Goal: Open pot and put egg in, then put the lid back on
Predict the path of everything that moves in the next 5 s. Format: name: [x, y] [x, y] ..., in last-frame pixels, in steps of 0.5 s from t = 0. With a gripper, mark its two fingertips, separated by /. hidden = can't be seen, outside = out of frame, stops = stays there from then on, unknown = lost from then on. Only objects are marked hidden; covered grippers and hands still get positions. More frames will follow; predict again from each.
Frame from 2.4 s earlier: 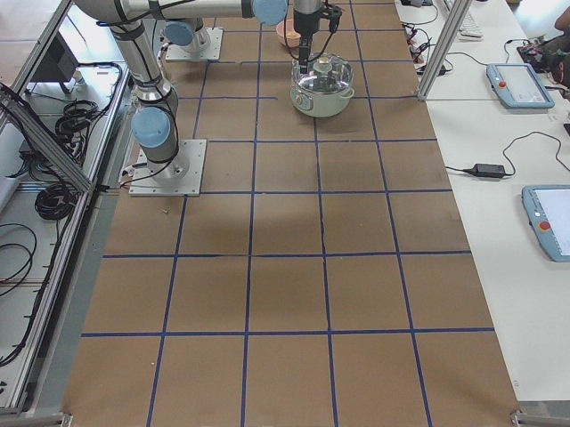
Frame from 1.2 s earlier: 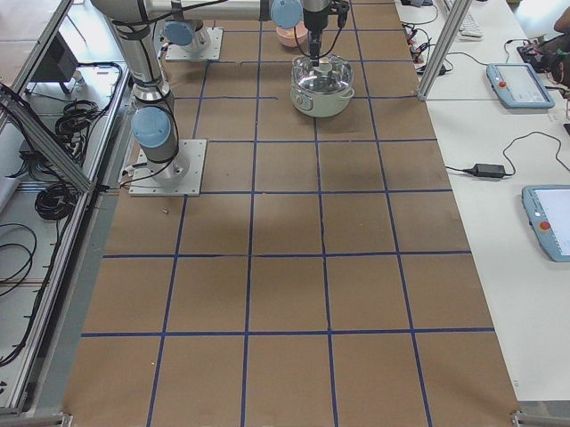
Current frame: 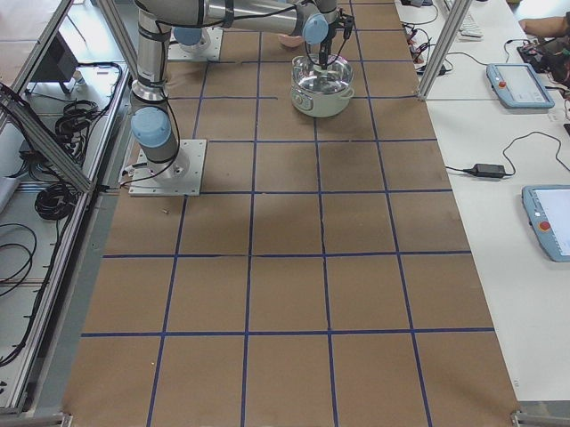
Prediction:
glass pot lid: [322, 72] [321, 69] [317, 69] [308, 73] [298, 77] [295, 82] [296, 86] [297, 91] stops
left gripper: [323, 69]/[323, 64] [322, 66]/[322, 61] [318, 64]/[318, 61] [309, 68]/[309, 64] [301, 72]/[301, 68] [298, 76]/[298, 72] [299, 81]/[299, 77] [299, 85]/[299, 81] stops

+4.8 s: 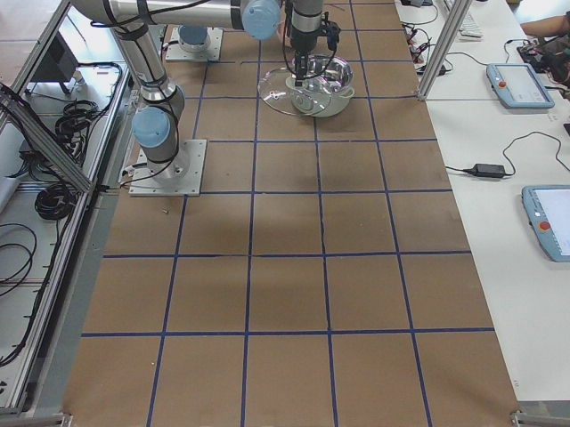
right gripper: [293, 35]/[293, 29] [293, 35]/[293, 30] [293, 35]/[293, 30] [293, 35]/[293, 30] [293, 35]/[293, 30] [293, 34]/[293, 30] [293, 32]/[293, 28] [294, 29]/[294, 26] [300, 28]/[300, 24] [310, 42]/[310, 38] [321, 63]/[320, 59]

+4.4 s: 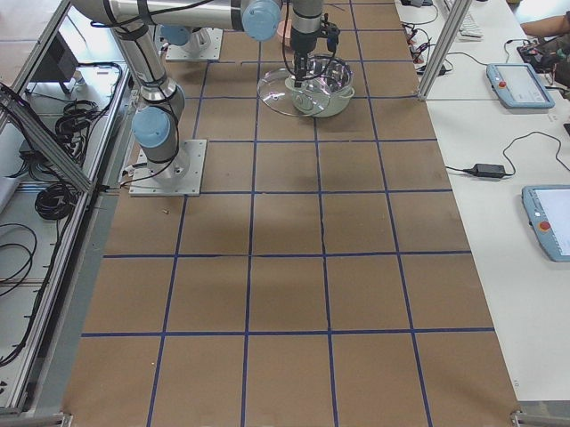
glass pot lid: [295, 93] [295, 93] [295, 92] [296, 90] [296, 87] [302, 80] [313, 69] [319, 69] [323, 70] stops
left gripper: [297, 87]/[297, 83] [297, 88]/[297, 83] [298, 88]/[298, 83] [298, 85]/[298, 81] [298, 82]/[298, 78] [304, 75]/[304, 70] [313, 63]/[313, 59] [319, 64]/[319, 60] [324, 66]/[324, 62] stops
right gripper: [309, 39]/[309, 36] [319, 60]/[319, 56] [329, 79]/[328, 74] [327, 75]/[326, 70] [325, 71]/[325, 66] [320, 56]/[320, 51] [312, 32]/[312, 28] outside outside outside outside

